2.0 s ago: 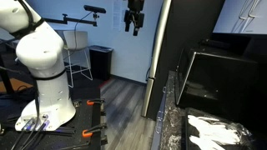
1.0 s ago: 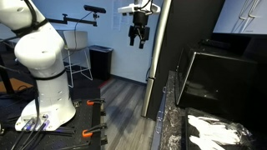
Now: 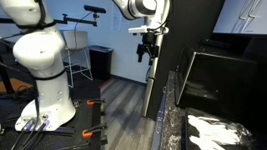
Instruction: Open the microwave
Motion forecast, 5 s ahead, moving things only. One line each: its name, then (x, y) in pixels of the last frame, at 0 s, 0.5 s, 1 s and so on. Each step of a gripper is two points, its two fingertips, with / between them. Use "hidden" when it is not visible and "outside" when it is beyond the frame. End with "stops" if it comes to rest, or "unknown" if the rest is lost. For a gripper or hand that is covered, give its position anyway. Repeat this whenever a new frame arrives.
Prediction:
gripper: (150, 65)/(140, 62) (155, 75)/(144, 73) (162, 83)/(151, 83) (163, 85)/(152, 84) (159, 86)/(154, 86) (161, 88)/(161, 88) (164, 92)/(163, 92) (165, 92)/(165, 92) (170, 94)/(170, 94) (174, 94)/(174, 94) (176, 95)/(176, 95)

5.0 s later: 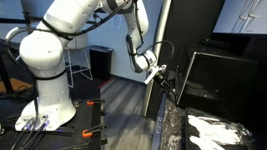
gripper: (176, 95)/(176, 95) (177, 96)/(177, 96) (177, 96)/(177, 96) (178, 96)/(178, 96) (178, 96)/(178, 96) (178, 97)/(178, 97) (178, 97)/(178, 97) (179, 97)/(179, 97) (179, 97)/(179, 97) (177, 97)/(177, 97) (167, 96)/(167, 96)

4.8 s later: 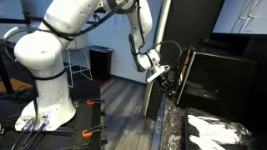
gripper: (175, 97)/(175, 97) (156, 91)/(156, 91) (151, 87)/(151, 87) (147, 83)/(147, 83) (147, 84)/(147, 84) (139, 82)/(139, 82) (123, 79)/(123, 79) (114, 80)/(114, 80) (111, 81)/(111, 81) (114, 80)/(114, 80) (118, 73)/(118, 73)

